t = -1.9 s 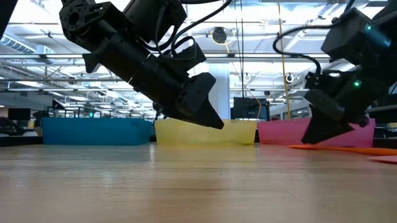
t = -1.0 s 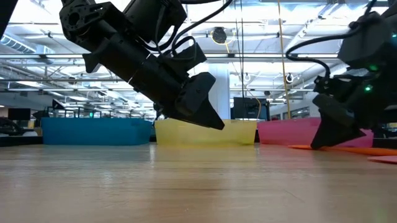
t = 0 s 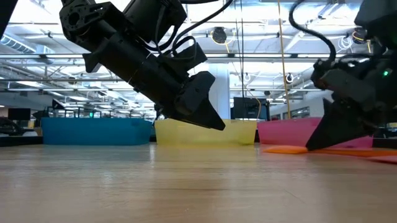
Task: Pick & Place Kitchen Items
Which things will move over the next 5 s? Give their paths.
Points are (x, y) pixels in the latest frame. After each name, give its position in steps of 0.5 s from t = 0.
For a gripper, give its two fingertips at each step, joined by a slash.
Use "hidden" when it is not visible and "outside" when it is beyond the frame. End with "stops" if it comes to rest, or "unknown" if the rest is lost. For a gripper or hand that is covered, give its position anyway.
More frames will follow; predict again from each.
orange plastic utensil: (335, 152) (334, 152) (334, 152) (334, 152) (334, 152) (334, 151) (334, 149) (333, 151) (333, 151) (332, 150) (328, 129)
robot's right gripper: (306, 152)/(307, 152) (302, 148)/(302, 148) (286, 133)/(288, 135) (278, 147)/(281, 146) (276, 158)/(281, 155) (276, 160)/(282, 156) (279, 160)/(282, 159) (279, 164)/(281, 163) (276, 146)/(280, 144) (282, 168)/(289, 165) (278, 163)/(279, 163)

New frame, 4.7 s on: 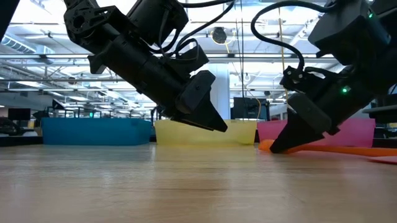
orange plastic utensil: (330, 149) (327, 115) (324, 82) (319, 83) (320, 99) (326, 106) (331, 111) hidden hidden hidden hidden
robot's right gripper: (284, 169)/(289, 166) (269, 155)/(270, 154) (273, 74)/(274, 74) (282, 78)/(283, 77) (295, 108)/(296, 107) (283, 91)/(284, 90) (295, 111)/(298, 110) (288, 111)/(292, 110) (265, 72)/(267, 76) (255, 48)/(255, 54) (228, 71)/(230, 82)

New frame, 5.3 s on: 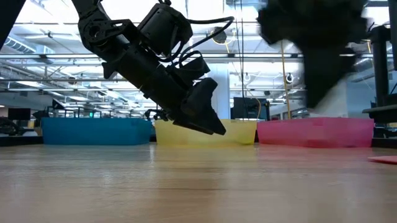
pink plastic knife: (388, 159) (388, 159) (388, 159) (388, 159) (388, 159) (388, 159) (389, 157) (391, 150) (380, 138) (343, 105) (311, 90)
robot's right gripper: (294, 104)/(300, 111) (389, 144)/outside outside outside (396, 179)/(392, 172) outside outside outside (386, 168)/(393, 167) (310, 95)/(315, 98) (279, 45)/(283, 45)

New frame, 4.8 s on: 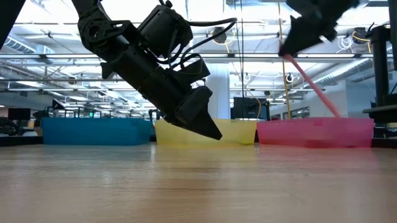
pink plastic knife: (311, 83) (312, 100) (313, 110) hidden hidden hidden hidden hidden hidden hidden hidden
robot's left gripper: (211, 133)/(220, 135) (211, 133)/(220, 135) (211, 133)/(220, 135) (183, 108)/(191, 111) (134, 57)/(140, 57) (91, 45)/(90, 38) (66, 10)/outside (66, 3)/outside (73, 19)/(50, 11) (87, 28)/(73, 22) (96, 50)/(84, 44)
robot's right gripper: (282, 59)/(285, 61) (290, 61)/(295, 60) (292, 106)/(298, 103) (274, 92)/(281, 93) (282, 67)/(284, 70) (288, 57)/(288, 58) (294, 45)/(294, 45) (304, 33)/(304, 33) (321, 21)/(321, 21) (324, 35)/(324, 35) (317, 59)/(317, 59)

